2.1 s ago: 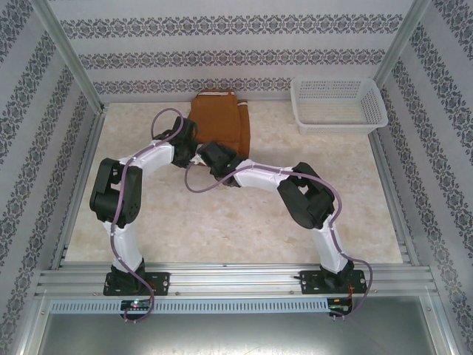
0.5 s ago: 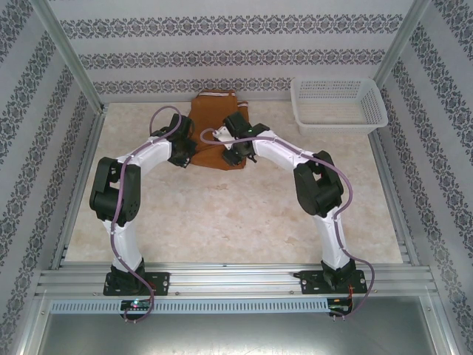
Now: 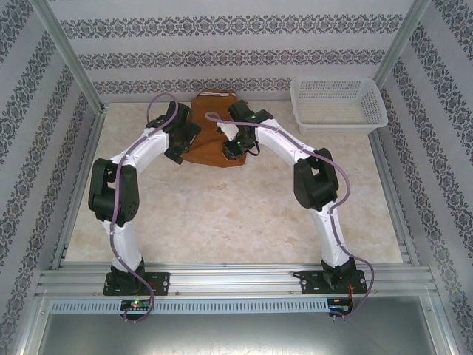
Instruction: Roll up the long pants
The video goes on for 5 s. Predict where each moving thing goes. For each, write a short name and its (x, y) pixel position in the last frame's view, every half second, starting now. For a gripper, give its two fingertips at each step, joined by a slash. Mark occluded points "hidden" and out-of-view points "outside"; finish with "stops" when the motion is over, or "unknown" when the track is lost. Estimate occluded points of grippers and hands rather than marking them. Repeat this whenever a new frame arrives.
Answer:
brown long pants: (217, 130) (217, 131) (220, 131) (220, 131) (219, 131) (218, 131) (217, 132) (215, 126) (217, 129) (220, 136) (216, 143)
robot's left gripper: (182, 155)/(195, 134) (186, 145)/(186, 144) (195, 162)/(207, 145) (210, 161)/(211, 159) (201, 144)/(202, 142) (194, 153)/(195, 152) (194, 153)/(195, 152) (192, 151)/(194, 149) (184, 148)/(199, 127) (183, 151)/(198, 130) (199, 144)/(199, 144)
robot's right gripper: (229, 156)/(231, 155) (236, 158)/(238, 158) (239, 158)/(241, 158) (238, 158)/(240, 158) (238, 159)/(240, 159) (237, 169)/(253, 164) (221, 177)/(231, 155) (227, 163)/(230, 148) (231, 154)/(232, 152) (221, 159)/(222, 158) (222, 169)/(229, 167)

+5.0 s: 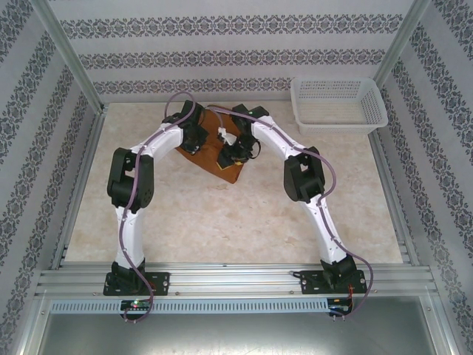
brown long pants: (216, 143) (216, 142) (215, 136) (214, 134) (217, 141) (220, 143) (225, 140) (227, 137) (226, 135) (226, 131) (220, 123)
robot's left gripper: (199, 145)/(200, 144) (200, 144)/(201, 143) (200, 144)/(201, 142) (197, 145)/(211, 129) (195, 136)/(211, 118) (192, 137)/(208, 118) (204, 144)/(220, 128) (214, 136)/(216, 134) (214, 137)/(216, 134) (212, 134)/(214, 131) (205, 126)/(207, 123)
robot's right gripper: (222, 169)/(230, 168) (215, 182)/(229, 162) (223, 173)/(229, 151) (228, 156)/(230, 153) (223, 161)/(226, 160) (226, 159)/(228, 160) (222, 156)/(224, 157) (225, 165)/(244, 163) (219, 176)/(234, 156) (228, 153)/(234, 134) (223, 142)/(228, 127)

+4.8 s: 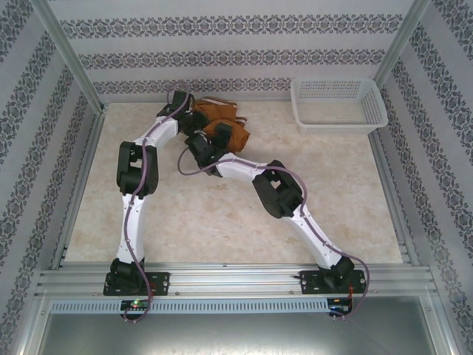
brown long pants: (222, 125) (218, 121) (234, 126) (239, 115) (244, 105) (264, 87) (319, 81) (348, 91) (350, 93) (343, 94) (342, 95)
robot's left gripper: (207, 129)/(209, 126) (206, 126)/(208, 123) (211, 132)/(224, 114) (204, 127)/(216, 108) (154, 95)/(161, 72) (166, 125)/(173, 103) (169, 125)/(175, 103) (171, 126)/(177, 104) (173, 130)/(178, 108) (173, 133)/(179, 112) (173, 133)/(179, 112)
robot's right gripper: (225, 145)/(230, 126) (224, 140)/(225, 138) (247, 139)/(250, 138) (235, 135)/(237, 136) (239, 123)/(240, 125) (271, 87)/(272, 89) (323, 65)/(324, 69) (335, 104)/(336, 107) (334, 88)/(335, 91) (325, 90)/(325, 93) (324, 97)/(326, 110)

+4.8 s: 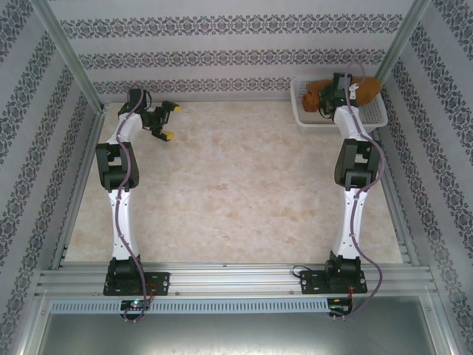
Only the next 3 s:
brown long pants: (341, 93) (343, 99) (344, 104) (346, 109) stops
robot's left gripper: (173, 133)/(179, 112) (173, 133)/(179, 112) (173, 123)/(180, 102) (150, 141)/(168, 131) (127, 166)/(152, 160) (139, 173)/(164, 172) (140, 167)/(165, 167)
robot's right gripper: (325, 94)/(326, 97) (326, 97)/(331, 119) (334, 74)/(349, 94) (308, 140)/(333, 146) (310, 152)/(336, 154) (312, 160)/(338, 163) (310, 161)/(335, 162)

